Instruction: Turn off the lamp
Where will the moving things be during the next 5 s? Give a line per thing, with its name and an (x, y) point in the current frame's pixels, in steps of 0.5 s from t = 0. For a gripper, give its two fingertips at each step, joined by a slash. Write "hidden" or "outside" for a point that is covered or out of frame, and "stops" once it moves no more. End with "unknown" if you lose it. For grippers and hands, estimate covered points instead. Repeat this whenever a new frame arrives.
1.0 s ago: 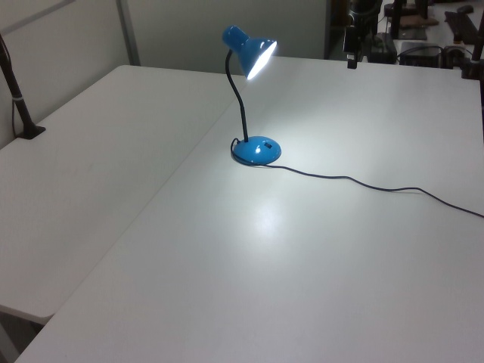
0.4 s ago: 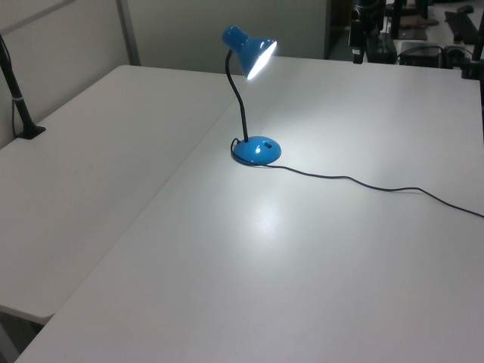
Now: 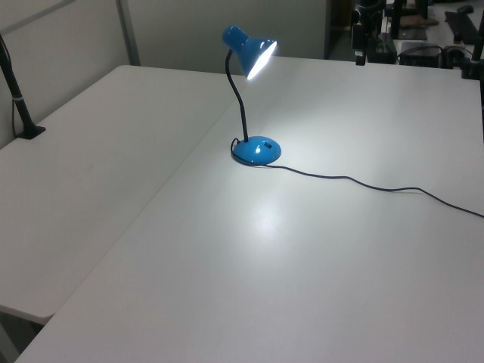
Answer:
gripper: (371, 55)/(361, 65) (361, 66)/(361, 67) (323, 92)/(323, 92) (295, 117)/(295, 117) (281, 132)/(281, 132) (276, 138)/(276, 138) (271, 144)/(270, 144) (270, 146)/(270, 147) (272, 148)/(271, 148) (290, 153)/(289, 153) (347, 96)/(341, 106)

